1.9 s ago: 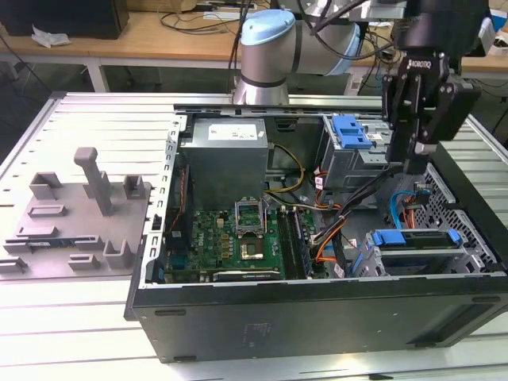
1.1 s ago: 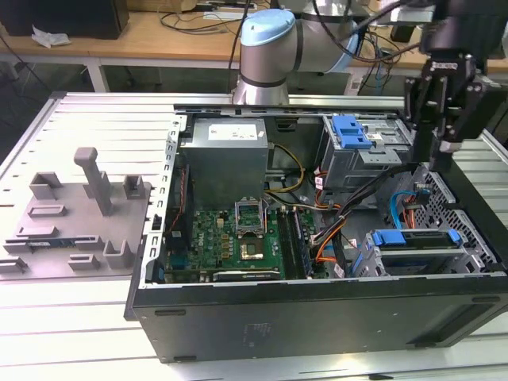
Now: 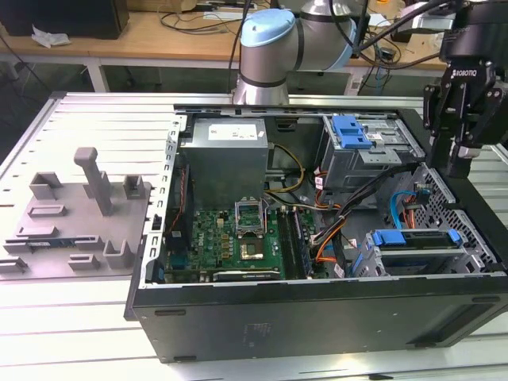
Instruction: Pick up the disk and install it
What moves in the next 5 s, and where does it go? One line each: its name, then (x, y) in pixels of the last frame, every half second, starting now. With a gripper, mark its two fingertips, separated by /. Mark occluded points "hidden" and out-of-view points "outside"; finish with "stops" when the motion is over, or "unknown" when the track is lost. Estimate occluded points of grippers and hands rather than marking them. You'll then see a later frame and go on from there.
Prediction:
gripper: (435, 168)/(453, 177) (435, 167)/(452, 174) (437, 164)/(452, 171) (431, 167)/(445, 175) (427, 170)/(441, 178) (425, 172)/(439, 179) (425, 173)/(438, 180) (426, 177)/(434, 181) (423, 179)/(431, 183) (422, 181)/(429, 186) (420, 183)/(428, 187)

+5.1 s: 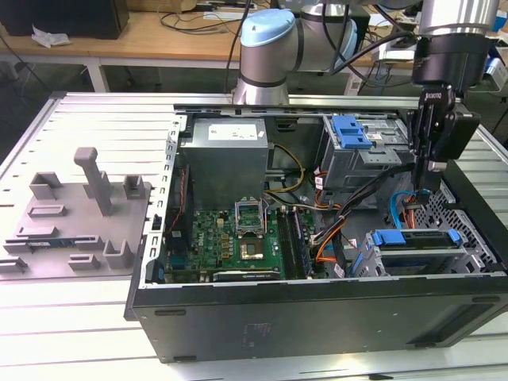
black power connector with red and orange wires: (413, 204) (413, 204) (413, 204) (413, 204) (413, 204) (414, 204) (416, 204) (418, 204) (421, 206) stops
gripper: (420, 184)/(427, 188) (420, 185)/(428, 189) (420, 185)/(427, 189) (420, 186)/(427, 189) (422, 187)/(425, 188) (423, 188)/(425, 189) (427, 188)/(429, 189) (428, 187)/(430, 188) (432, 194)/(435, 196) (436, 202)/(438, 204) (431, 202)/(433, 204)

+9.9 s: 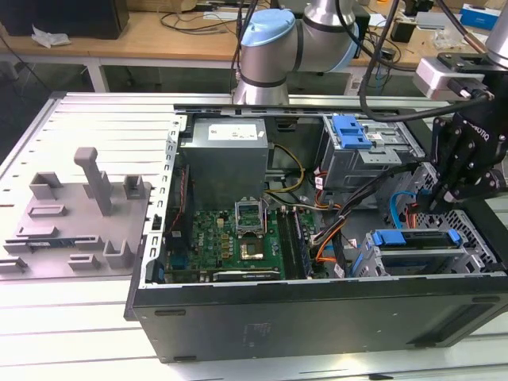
black power connector with red and orange wires: (421, 209) (429, 213) (433, 217) (435, 219) stops
gripper: (435, 204)/(437, 208) (437, 210)/(439, 214) (440, 214)/(442, 218) (440, 215)/(443, 219) (440, 215)/(443, 219) (440, 216)/(442, 220) stops

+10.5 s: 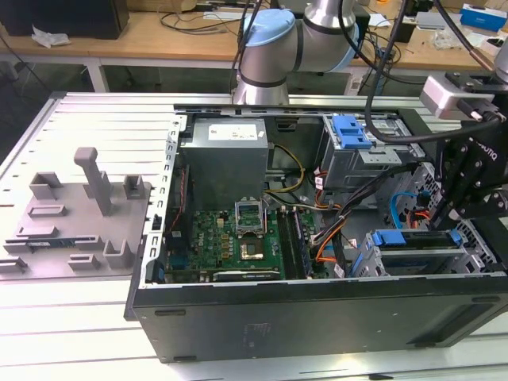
gripper: (438, 220)/(441, 224) (438, 219)/(440, 223) (438, 219)/(440, 223) (438, 219)/(440, 223) (438, 220)/(440, 224) (438, 220)/(440, 224) (437, 221)/(439, 225) (436, 222)/(438, 226) (435, 224)/(437, 228) (433, 218)/(441, 232) (440, 206)/(450, 222)

